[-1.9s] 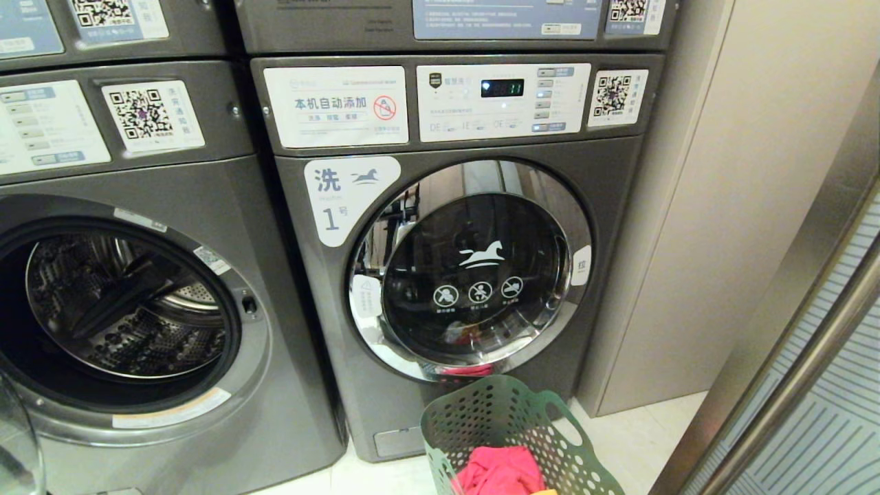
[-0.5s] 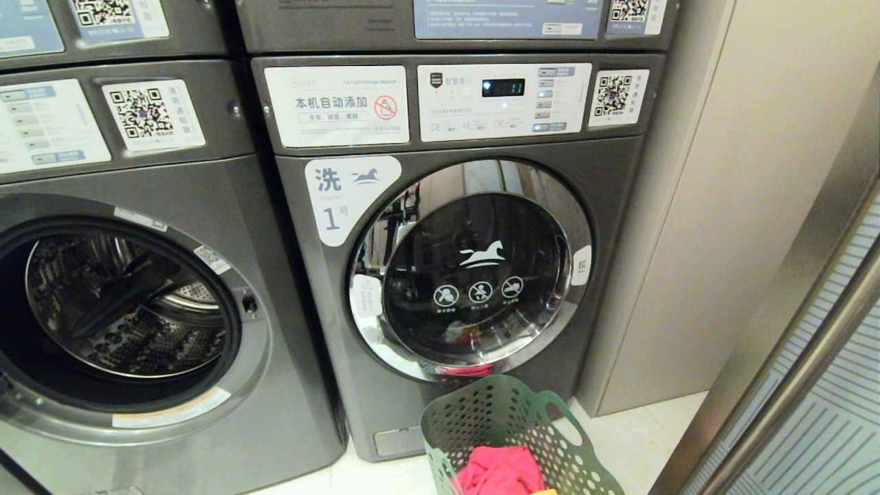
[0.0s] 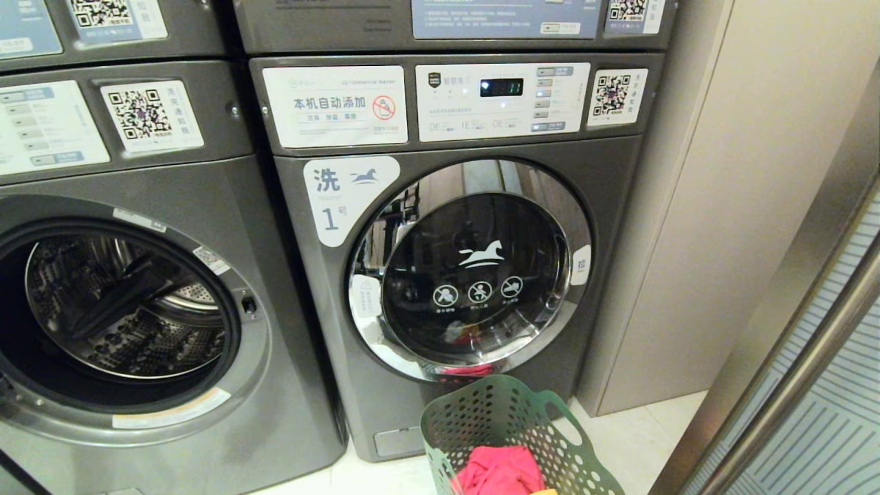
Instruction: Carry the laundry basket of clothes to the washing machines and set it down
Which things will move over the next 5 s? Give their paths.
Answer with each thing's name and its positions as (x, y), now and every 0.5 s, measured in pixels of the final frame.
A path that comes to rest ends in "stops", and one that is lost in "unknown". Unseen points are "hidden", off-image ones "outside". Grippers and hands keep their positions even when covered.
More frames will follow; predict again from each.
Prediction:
round glass washer door with gray rim: hidden hidden hidden hidden hidden hidden hidden hidden hidden (3, 401) (26, 349)

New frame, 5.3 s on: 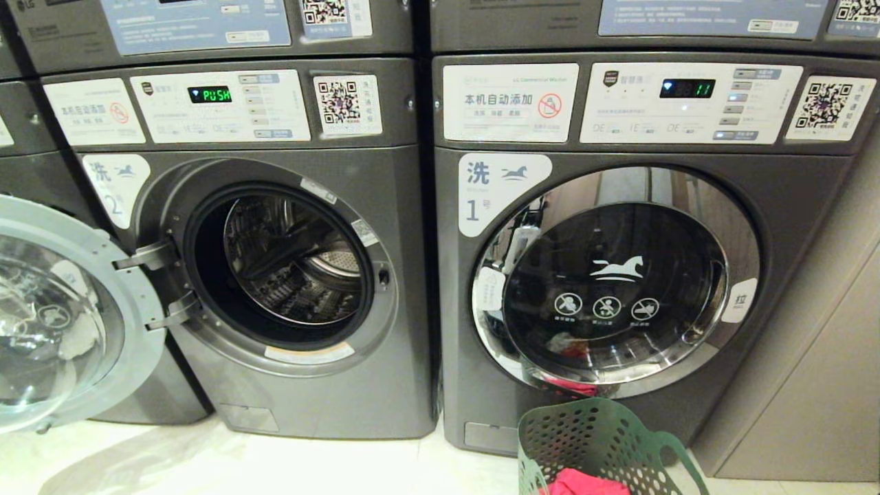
round glass washer door with gray rim: (41, 313) (55, 317) (68, 320) (84, 322) (106, 323) (128, 324) (129, 325) (124, 320) (109, 308) (95, 298) (82, 287)

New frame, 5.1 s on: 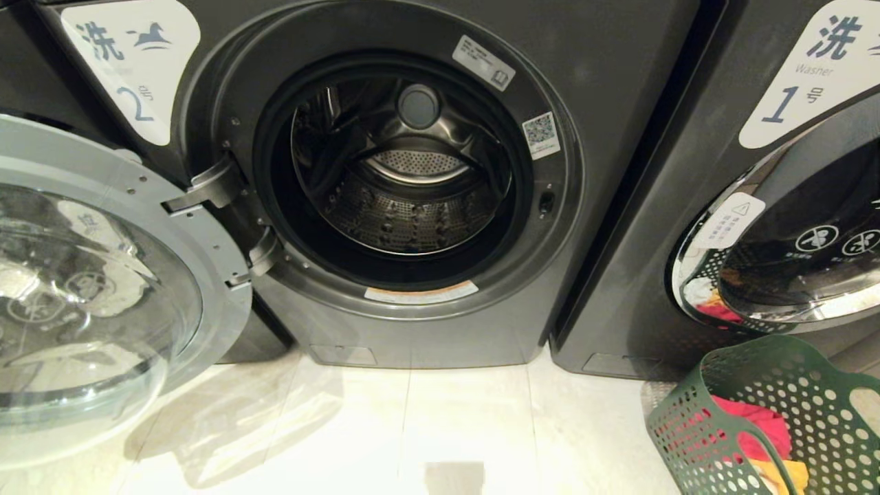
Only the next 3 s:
round glass washer door with gray rim: (80, 286) (76, 304) (72, 321) (69, 336) stops

